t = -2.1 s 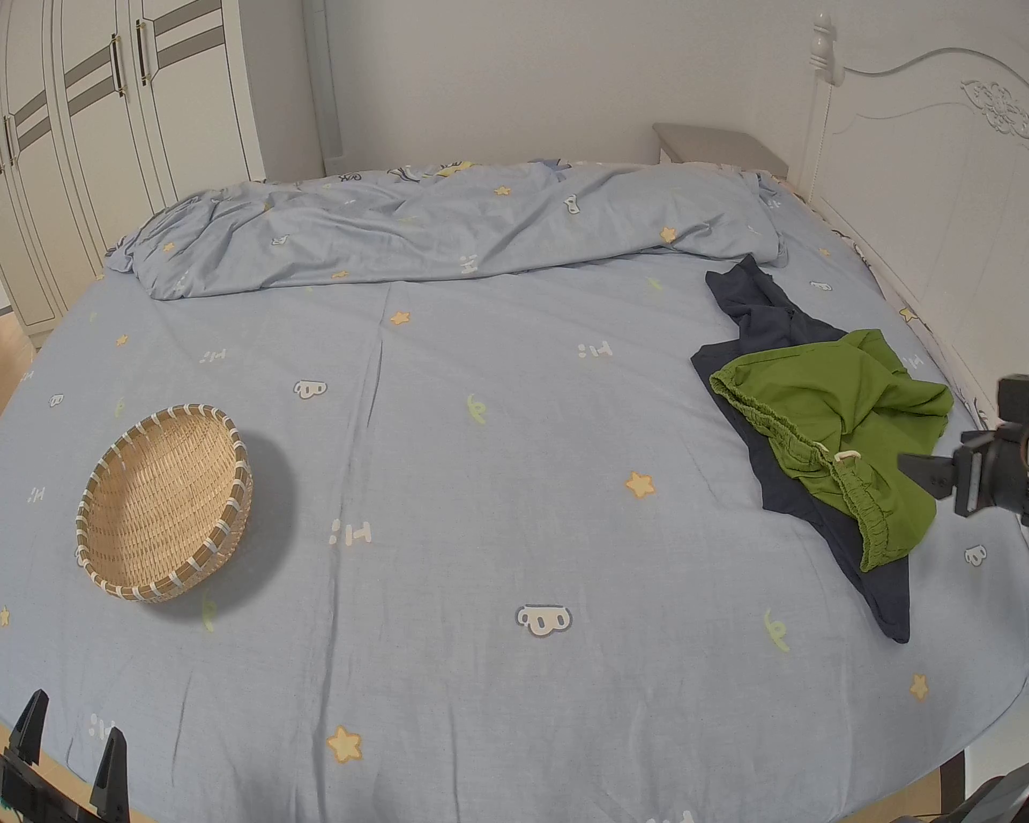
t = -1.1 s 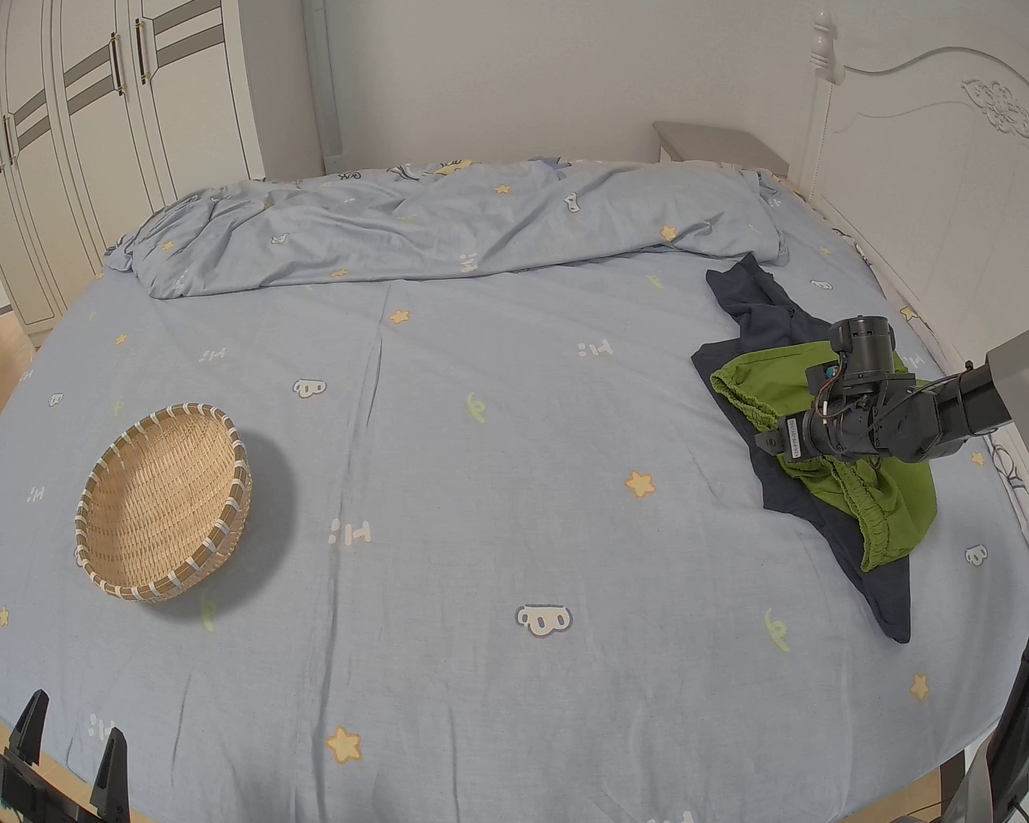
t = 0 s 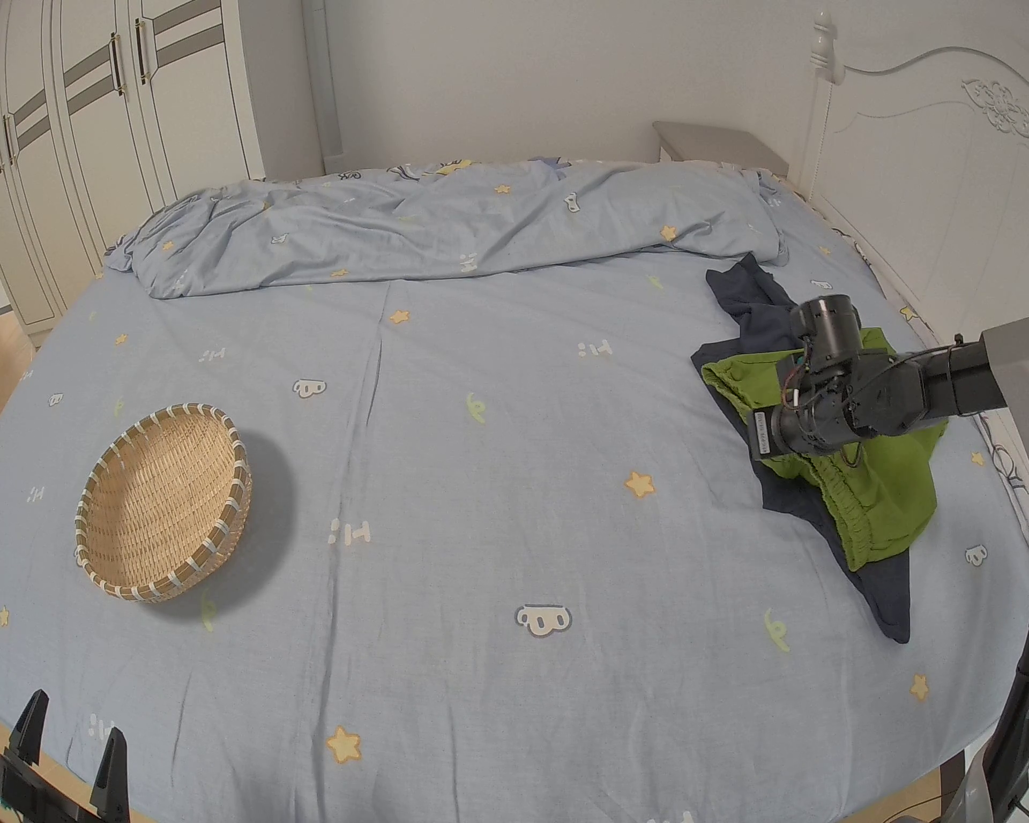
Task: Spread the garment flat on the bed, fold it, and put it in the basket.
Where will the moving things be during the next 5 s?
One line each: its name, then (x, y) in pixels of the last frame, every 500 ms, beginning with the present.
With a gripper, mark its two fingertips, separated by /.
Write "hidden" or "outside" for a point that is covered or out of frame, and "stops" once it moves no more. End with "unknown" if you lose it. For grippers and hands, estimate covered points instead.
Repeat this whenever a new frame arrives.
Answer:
green shorts: (836, 434) (736, 473) (633, 514) (592, 545) stops
robot's left gripper: (46, 690)/(119, 729) (46, 690)/(119, 729) (46, 690)/(119, 729) (46, 690)/(119, 729) (46, 690)/(120, 729) (18, 664)/(83, 705) (54, 573)/(103, 621) (319, 620)/(387, 678) (445, 710)/(507, 779) (467, 669)/(534, 731) (480, 666)/(547, 727)
robot's right gripper: (755, 437)/(763, 436) (541, 410)/(553, 408) (477, 416)/(492, 416) (433, 492)/(535, 479) (571, 477)/(662, 474) (670, 478)/(748, 483) (705, 480)/(779, 485) (741, 481)/(810, 487) (764, 478)/(830, 486) stops

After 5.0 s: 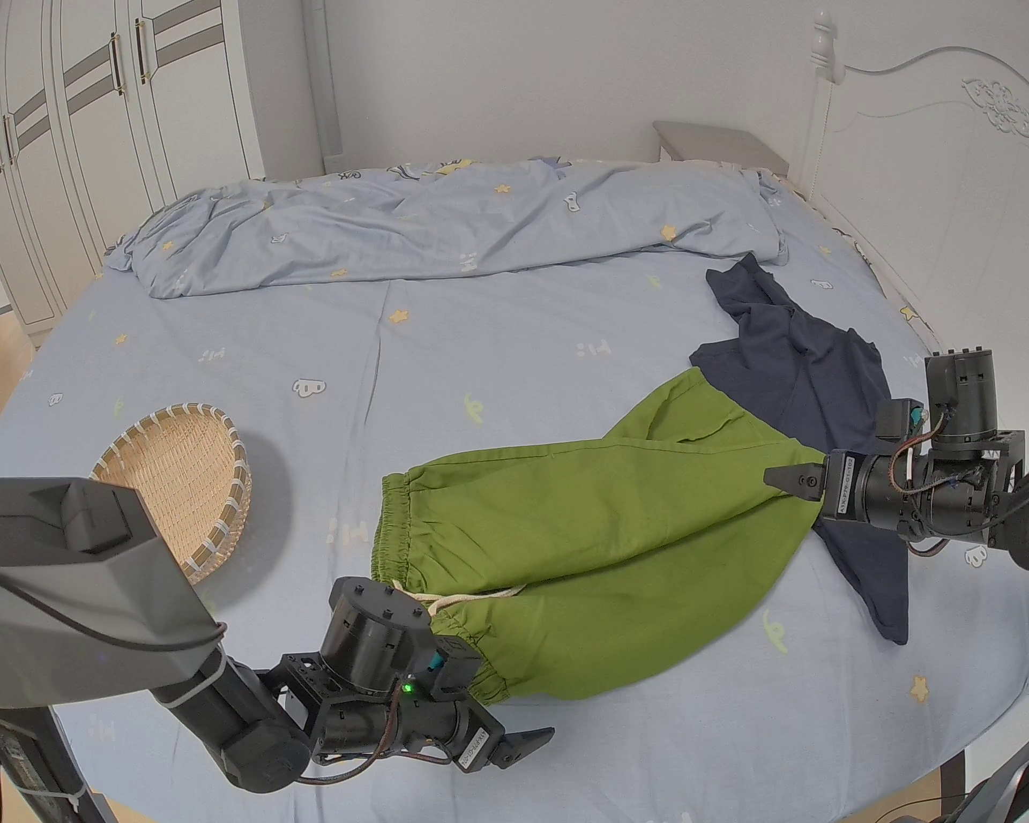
green shorts: (592, 545) (592, 547) (578, 545) (532, 593) (507, 613) stops
robot's left gripper: (480, 666)/(547, 727) (506, 694)/(513, 701) (471, 686)/(480, 689) (332, 751)/(339, 751) (284, 755)/(290, 756) (274, 737)/(280, 737) (274, 729)/(279, 730) (273, 728)/(279, 729) (273, 728)/(278, 729) (273, 727)/(278, 728) (262, 735)/(267, 736)
robot's right gripper: (767, 477)/(833, 486) (767, 477)/(832, 486) (763, 479)/(828, 487) (759, 524)/(824, 527) (768, 561)/(818, 573) (756, 612)/(796, 621) (754, 620)/(783, 634) (743, 629)/(771, 637) (745, 633)/(769, 640) (770, 624)/(772, 625) (771, 654)/(773, 654)

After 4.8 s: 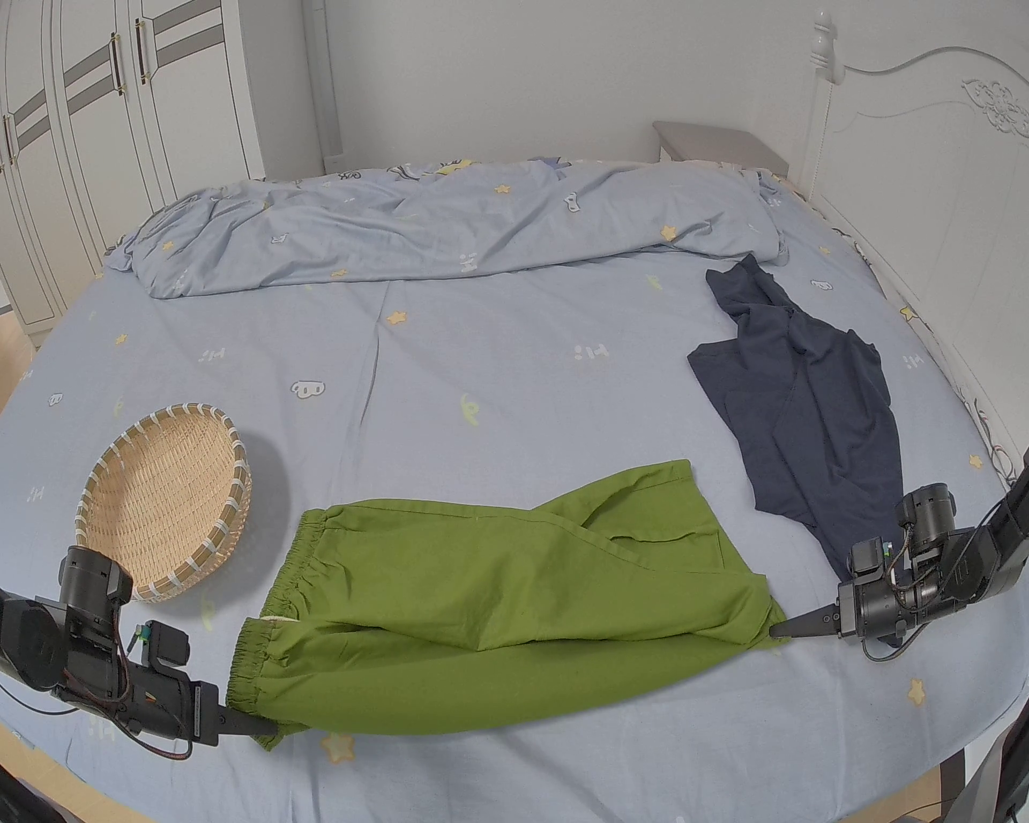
green shorts: (505, 608) (506, 626) (507, 645) (508, 664) (508, 664) (508, 664) (508, 664) (508, 664) (508, 664) (504, 658) (498, 652)
robot's left gripper: (268, 727)/(274, 727) (258, 745)/(264, 747) (262, 748)/(268, 750) (258, 748)/(297, 761) (242, 737)/(291, 756) (198, 602)/(247, 575) (271, 470)/(330, 438) (316, 510)/(377, 489) (342, 518)/(358, 513) (342, 514)/(347, 513) (304, 476)/(308, 474)
robot's right gripper: (773, 632)/(774, 632) (780, 719)/(784, 717) (784, 749)/(788, 747) (778, 760)/(789, 752) (763, 764)/(808, 731) (769, 710)/(814, 680) (762, 637)/(808, 619) (760, 639)/(806, 623) (765, 638)/(810, 624) (765, 638)/(811, 624) (753, 643)/(799, 639)

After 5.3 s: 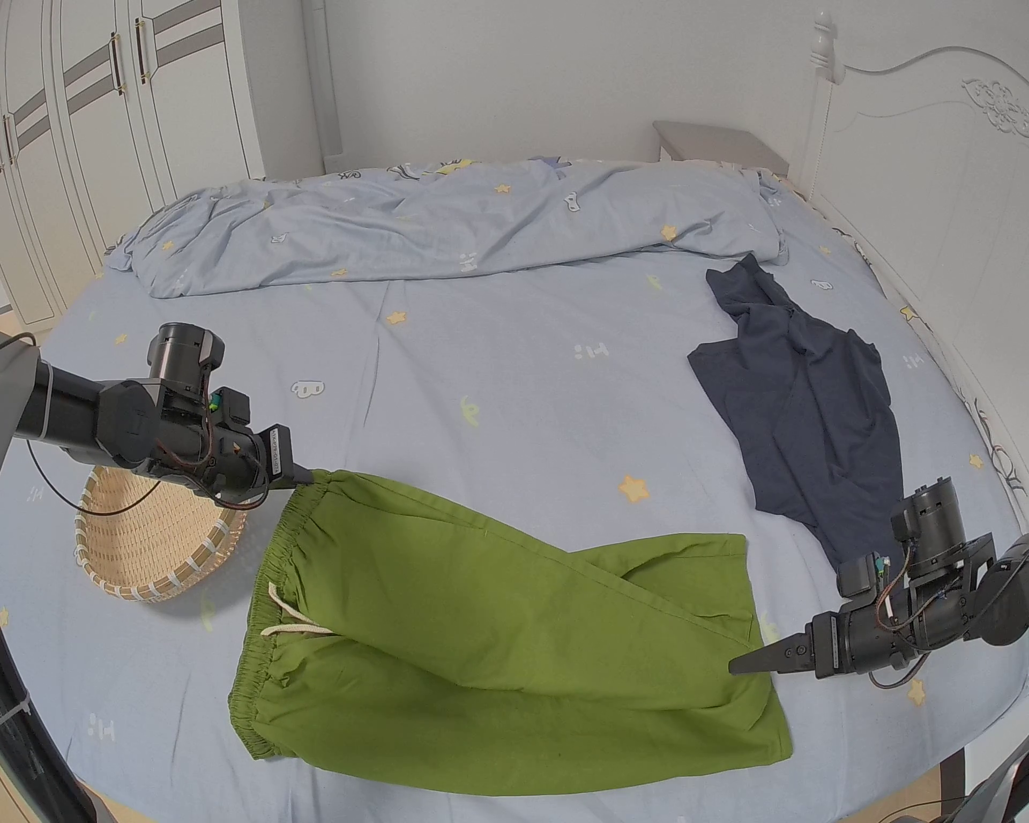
robot's right gripper: (732, 667)/(780, 667) (727, 692)/(775, 692) (710, 683)/(757, 685) (724, 661)/(769, 668) (720, 662)/(765, 668) (738, 663)/(750, 664) (753, 658)/(756, 659) (723, 676)/(758, 675) (727, 656)/(771, 659) (732, 647)/(775, 652) (732, 645)/(772, 652)

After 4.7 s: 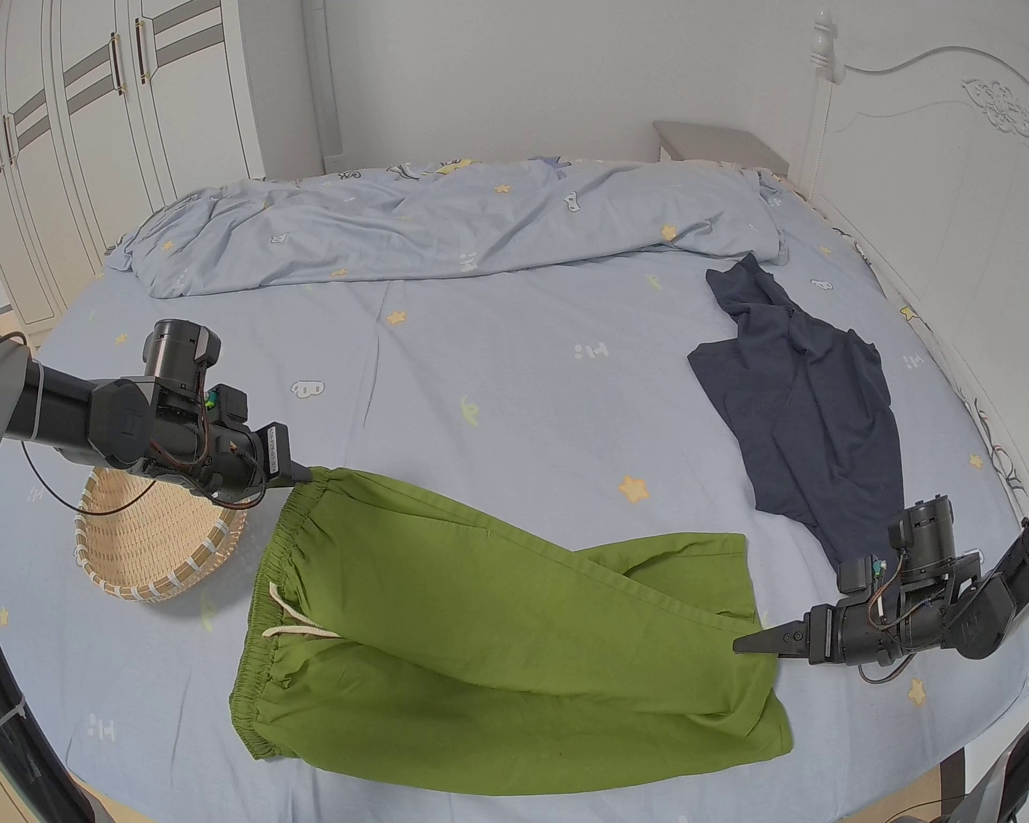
green shorts: (497, 646) (497, 646) (497, 645) (497, 642) (497, 637) (500, 622) (508, 593) (507, 576) (515, 577) (525, 582) (527, 585)
robot's left gripper: (305, 477)/(309, 475) (304, 476)/(309, 474) (305, 476)/(309, 475) (304, 475)/(308, 473) (297, 465)/(301, 463) (289, 452)/(294, 450) (267, 429)/(270, 427) (250, 415)/(254, 414) (254, 407)/(258, 406) (263, 408)/(266, 407) (284, 411)/(287, 410)
robot's right gripper: (736, 646)/(778, 652) (732, 646)/(771, 653) (762, 643)/(766, 644) (762, 646)/(766, 646) (770, 629)/(774, 628) (767, 572)/(771, 572) (744, 431)/(750, 431) (722, 380)/(728, 380) (693, 357)/(699, 356) (677, 360)/(684, 359) (685, 365)/(691, 364)

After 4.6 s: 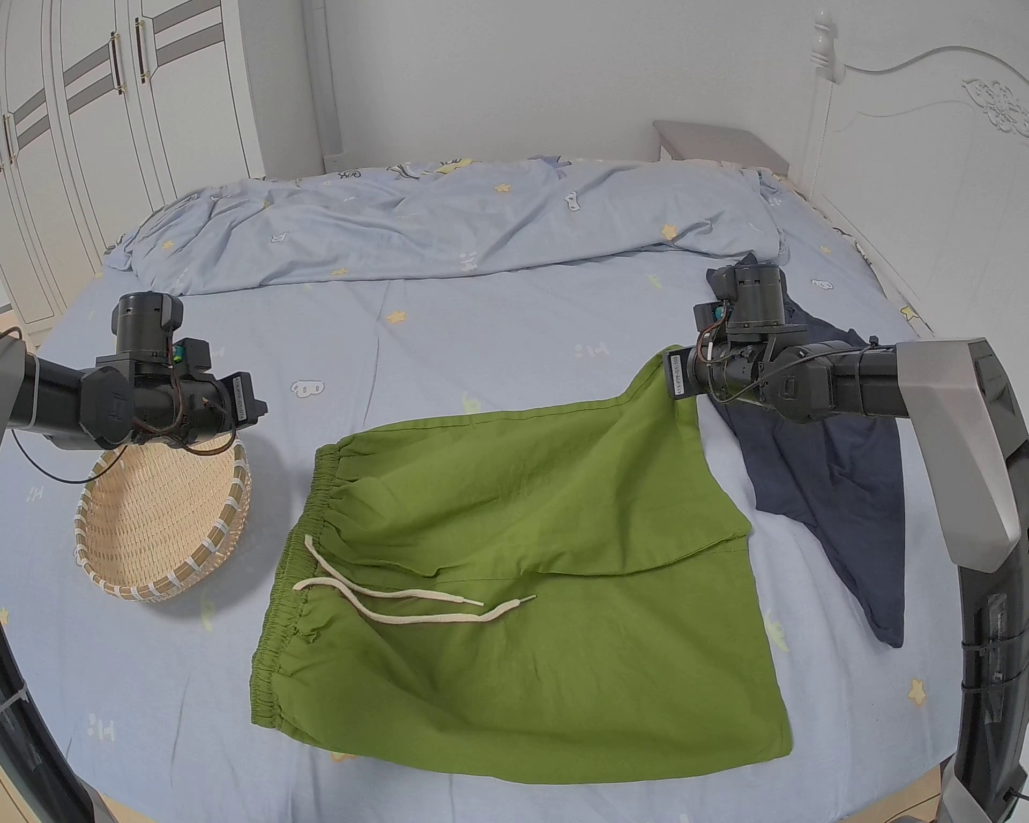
green shorts: (527, 584) (527, 585) (527, 586) (527, 587) (527, 587) (523, 581) (514, 567) (513, 571) stops
robot's left gripper: (264, 408)/(267, 407) (292, 409)/(295, 407) (297, 436)/(348, 402) (307, 447)/(358, 414) (332, 442)/(345, 435) (313, 423)/(318, 419) (288, 404)/(293, 401) (288, 402)/(292, 399) (289, 401)/(294, 398) (280, 405)/(300, 390) (247, 402)/(299, 366)
robot's right gripper: (678, 361)/(684, 360) (685, 366)/(691, 365) (686, 380)/(692, 379) (682, 385)/(688, 384) (685, 395)/(691, 394) (684, 376)/(690, 375) (683, 370)/(689, 368) (675, 391)/(682, 390) (643, 398)/(708, 383) (662, 390)/(726, 378) (678, 378)/(743, 377)

